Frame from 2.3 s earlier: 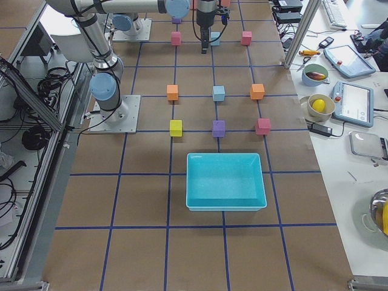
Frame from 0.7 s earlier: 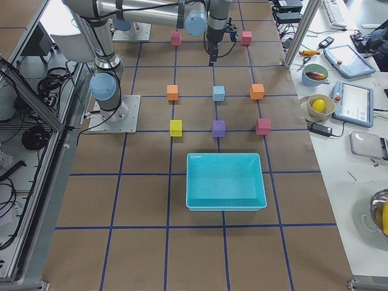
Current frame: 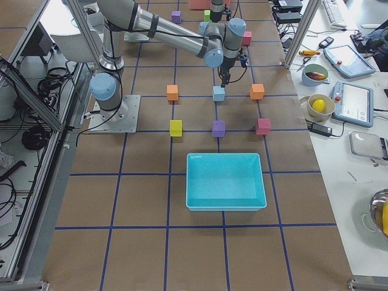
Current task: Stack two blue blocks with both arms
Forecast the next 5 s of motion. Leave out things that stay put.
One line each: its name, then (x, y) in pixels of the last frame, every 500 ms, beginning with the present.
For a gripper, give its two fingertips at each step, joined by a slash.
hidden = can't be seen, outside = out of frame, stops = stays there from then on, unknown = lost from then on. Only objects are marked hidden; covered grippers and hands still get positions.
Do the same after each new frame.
light blue block: (219, 93) (219, 93) (219, 93) (221, 92) (229, 81) (237, 71) (244, 62) stops
robot's left gripper: (213, 30)/(213, 39) (214, 35)/(215, 43) (216, 37)/(216, 42) (216, 37)/(216, 41) (219, 34)/(219, 39) (223, 27)/(224, 32) (227, 26)/(228, 30) (232, 25)/(233, 29) (235, 25)/(236, 29) stops
robot's right gripper: (221, 75)/(223, 87) (221, 82)/(223, 93) (219, 87)/(220, 97) (222, 88)/(223, 94) (238, 67)/(238, 74) (245, 58)/(245, 64) (244, 59)/(244, 65) (244, 60)/(244, 66) (244, 60)/(244, 66) (245, 56)/(245, 65) (245, 47)/(245, 57)

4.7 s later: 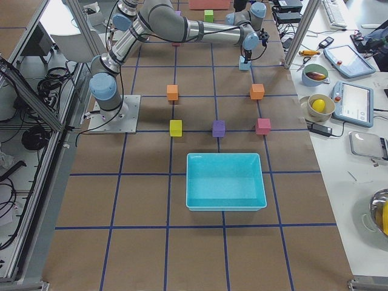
robot's left gripper: (236, 24)/(236, 29) (235, 29)/(235, 34) (240, 35)/(241, 40) (244, 44)/(246, 49) (246, 49)/(248, 54) (246, 51)/(248, 56) (246, 53)/(247, 58) (246, 52)/(248, 57) (246, 53)/(247, 59) (246, 51)/(248, 59) (246, 32)/(249, 40)
robot's right gripper: (245, 53)/(246, 63) (244, 45)/(244, 56) (229, 48)/(229, 60) (209, 49)/(208, 61) (207, 47)/(206, 59) (201, 49)/(200, 60) stops

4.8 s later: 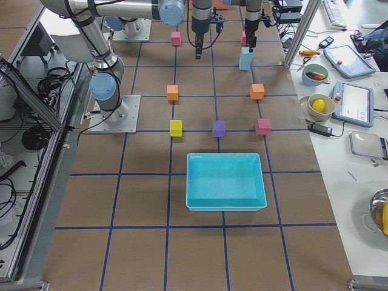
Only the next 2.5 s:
robot's left gripper: (247, 43)/(251, 51) (242, 12)/(243, 21) outside outside outside outside

